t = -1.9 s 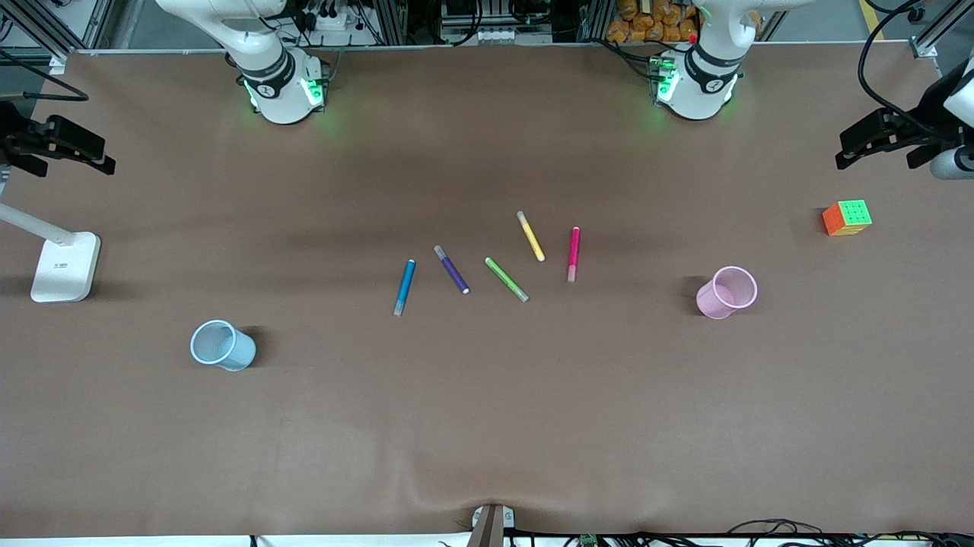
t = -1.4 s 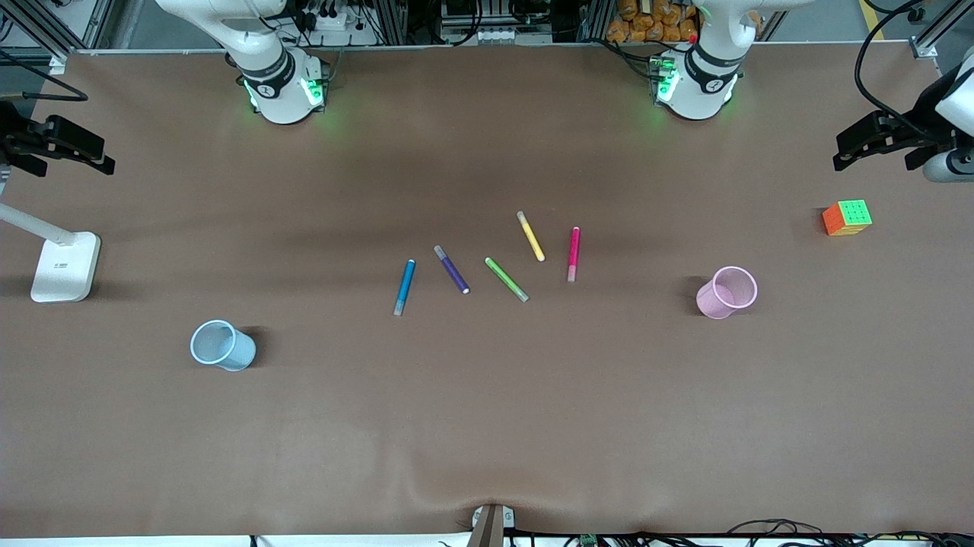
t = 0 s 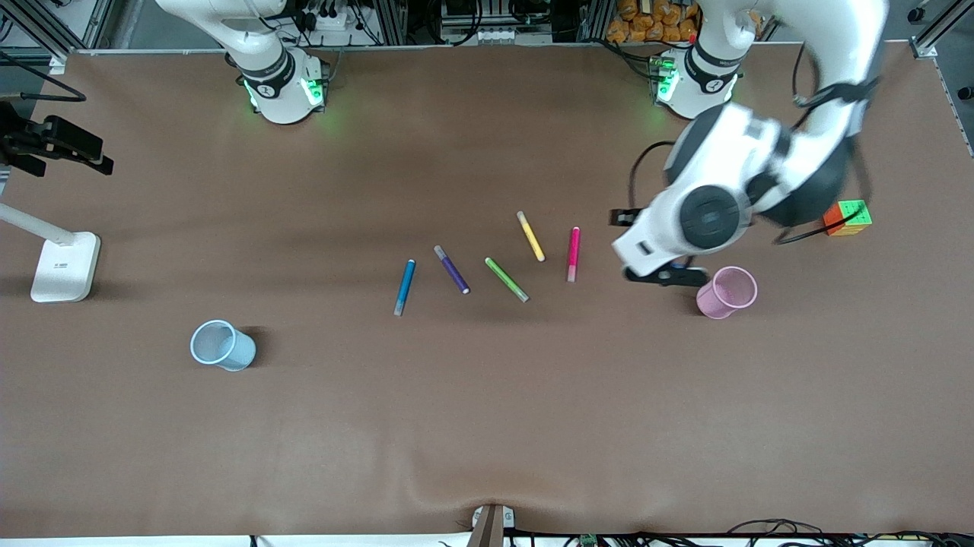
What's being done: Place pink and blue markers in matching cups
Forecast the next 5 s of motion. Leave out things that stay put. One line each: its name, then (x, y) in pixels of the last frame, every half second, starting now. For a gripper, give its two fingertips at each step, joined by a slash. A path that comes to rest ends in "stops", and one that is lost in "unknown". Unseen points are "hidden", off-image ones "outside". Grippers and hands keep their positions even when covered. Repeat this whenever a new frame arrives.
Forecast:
pink marker: (574, 254) (574, 254) (574, 254) hidden hidden hidden hidden (607, 281) (640, 287) (700, 297) (734, 297)
robot's left gripper: (625, 221)/(674, 224) (579, 243)/(622, 247) (568, 255)/(599, 258) (558, 260)/(583, 263) (561, 266)/(583, 269) (562, 267)/(581, 269) (568, 268)/(575, 269) (584, 289)/(591, 290) (639, 304)/(647, 303) (700, 315)/(709, 314) (759, 308)/(769, 306)
robot's right gripper: (46, 170)/(109, 168) (45, 170)/(108, 168) (45, 170)/(108, 168) (45, 170)/(108, 168) (45, 170)/(108, 168) (45, 170)/(108, 168) (45, 170)/(108, 168) (44, 170)/(107, 168) (64, 174)/(126, 170) (141, 204)/(198, 193) (219, 251)/(266, 239)

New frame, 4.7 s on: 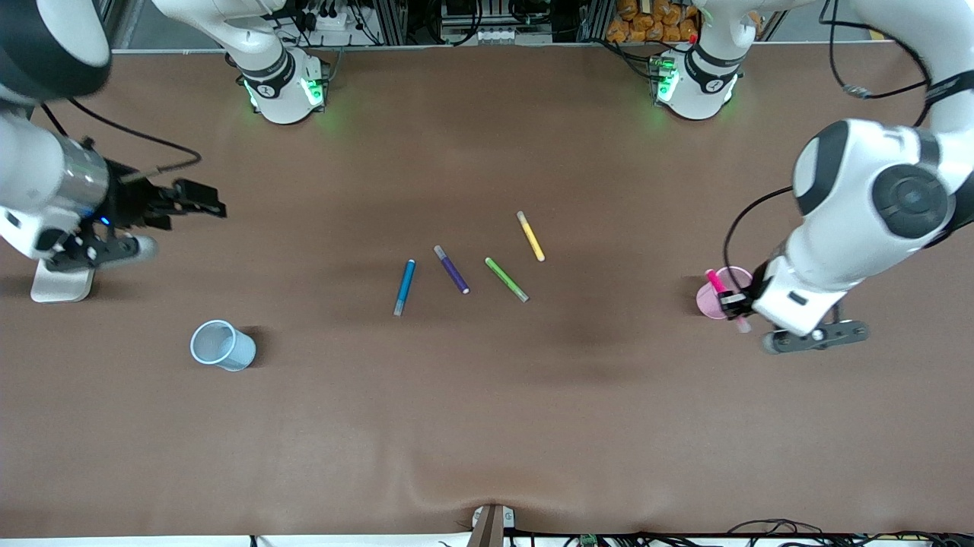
pink marker: (727, 301) (740, 295) (752, 289) (760, 286) (755, 296) (750, 303) (740, 297) stops
blue marker: (405, 287) (405, 287) (405, 287) (405, 287) (405, 287) (405, 287) (405, 287) (405, 287) (404, 288) (398, 291) (372, 300)
robot's left gripper: (734, 317)/(744, 315) (753, 299)/(763, 297) (762, 291)/(771, 289) (766, 297)/(775, 295) (765, 313)/(774, 312) (754, 312)/(762, 311) (745, 308)/(753, 307) (740, 307)/(750, 306) (730, 309)/(769, 304) (747, 314)/(793, 308) (779, 313)/(832, 308)
robot's right gripper: (173, 224)/(224, 212) (256, 265)/(302, 251) (337, 301)/(379, 285) (344, 312)/(385, 309) (367, 308)/(407, 307) (377, 299)/(416, 299) (378, 298)/(416, 299) (383, 298)/(421, 300) (386, 301)/(415, 302) (396, 304)/(403, 304) (369, 318)/(376, 317)

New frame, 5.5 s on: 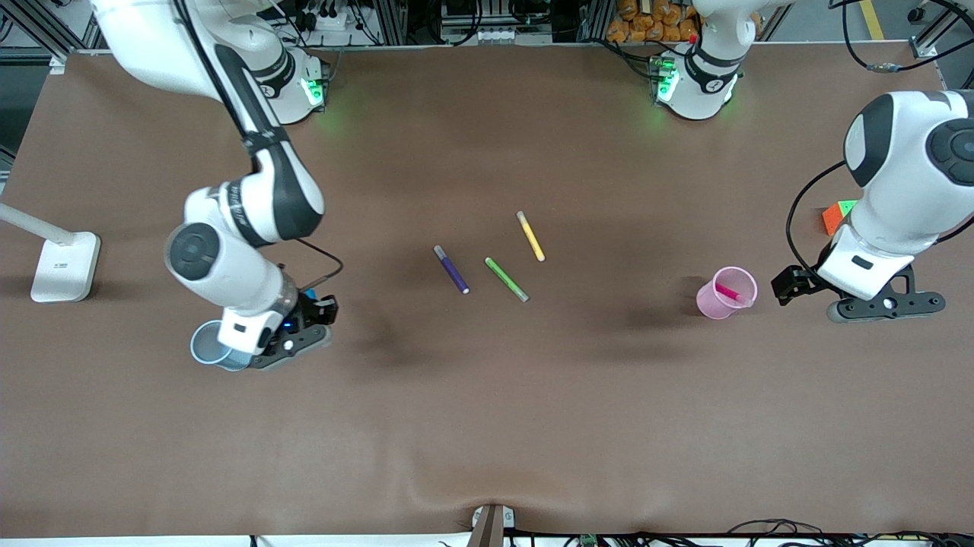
blue marker: (318, 318) (278, 324) (255, 320) (232, 321) (216, 334) (215, 339) stops
robot's left gripper: (786, 303)/(843, 297) (805, 284)/(866, 276) (823, 260)/(887, 250) (820, 221)/(889, 214) (859, 175)/(930, 171) (863, 171)/(935, 167) (836, 170)/(904, 168) stops
robot's right gripper: (320, 335)/(328, 331) (281, 338)/(289, 333) (254, 336)/(259, 329) (233, 328)/(236, 320) (213, 334)/(216, 324) (212, 344)/(214, 335) (214, 349)/(217, 340) (217, 355)/(222, 340) (186, 374)/(203, 326) (140, 360)/(166, 310) (115, 318)/(154, 270)

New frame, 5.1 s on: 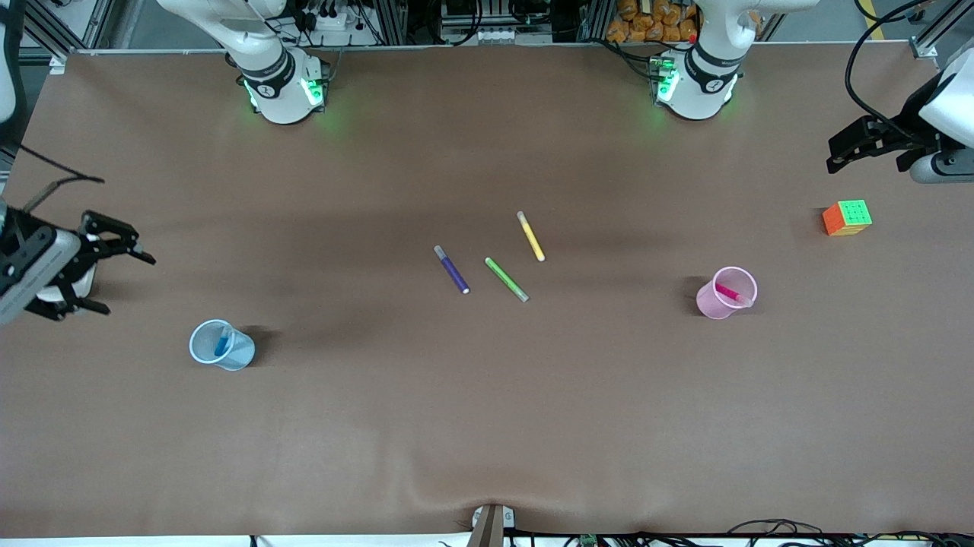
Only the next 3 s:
robot's right gripper: (109, 309)/(151, 263) (60, 246)/(117, 220) (34, 196)/(96, 191) (38, 177)/(98, 179) stops

